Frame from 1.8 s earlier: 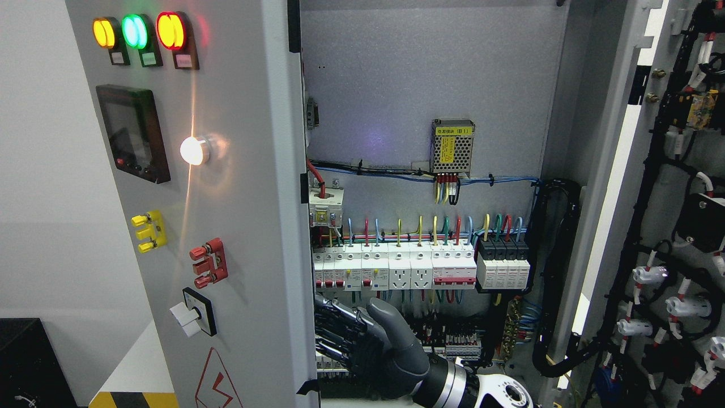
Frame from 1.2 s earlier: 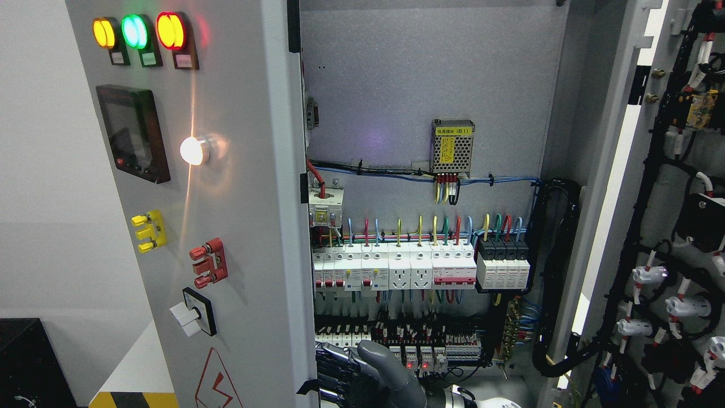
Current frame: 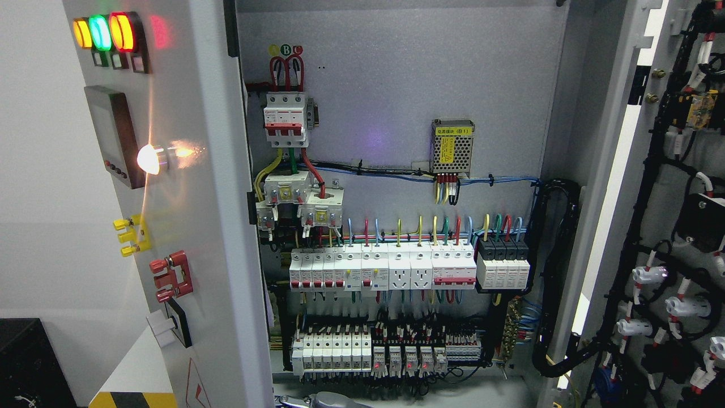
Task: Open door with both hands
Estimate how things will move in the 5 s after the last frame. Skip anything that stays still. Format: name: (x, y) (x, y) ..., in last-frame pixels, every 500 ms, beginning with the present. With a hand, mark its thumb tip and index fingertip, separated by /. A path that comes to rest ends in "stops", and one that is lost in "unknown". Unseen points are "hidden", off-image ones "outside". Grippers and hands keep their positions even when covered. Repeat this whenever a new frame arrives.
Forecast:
grey cabinet door with indicator lamps and meter: (177, 202) (153, 201) (129, 199) (103, 199) (86, 204) (77, 210) stops
right robot hand: (314, 397)/(274, 399) outside outside outside outside outside outside outside outside outside (298, 400)/(274, 407)

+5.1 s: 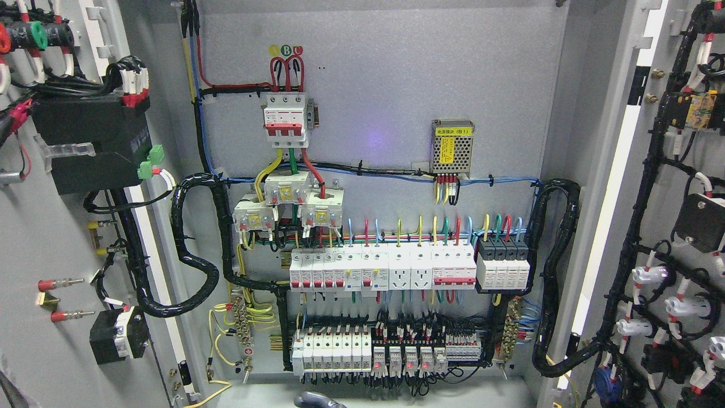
right robot hand: (298, 400)/(274, 407) (353, 399)/(333, 407) (420, 403)/(402, 407) outside outside (582, 363)/(572, 375) (609, 362)/(598, 376) (642, 361)/(632, 376) outside outside outside

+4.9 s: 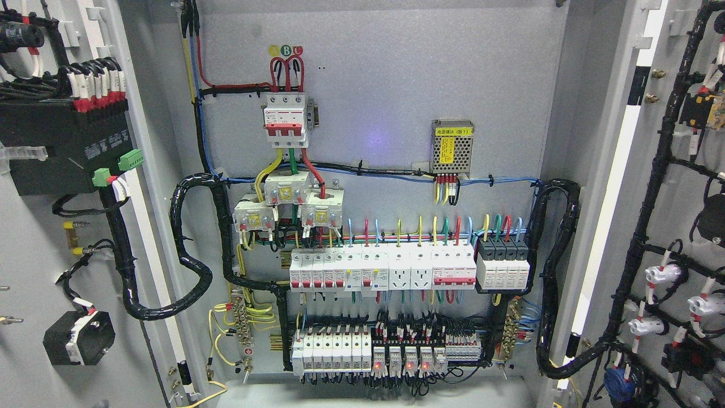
left robot hand: (82, 407)/(104, 401) (37, 406)/(64, 398) (2, 400)/(27, 389) (2, 385)/(13, 400) outside outside outside outside outside outside outside

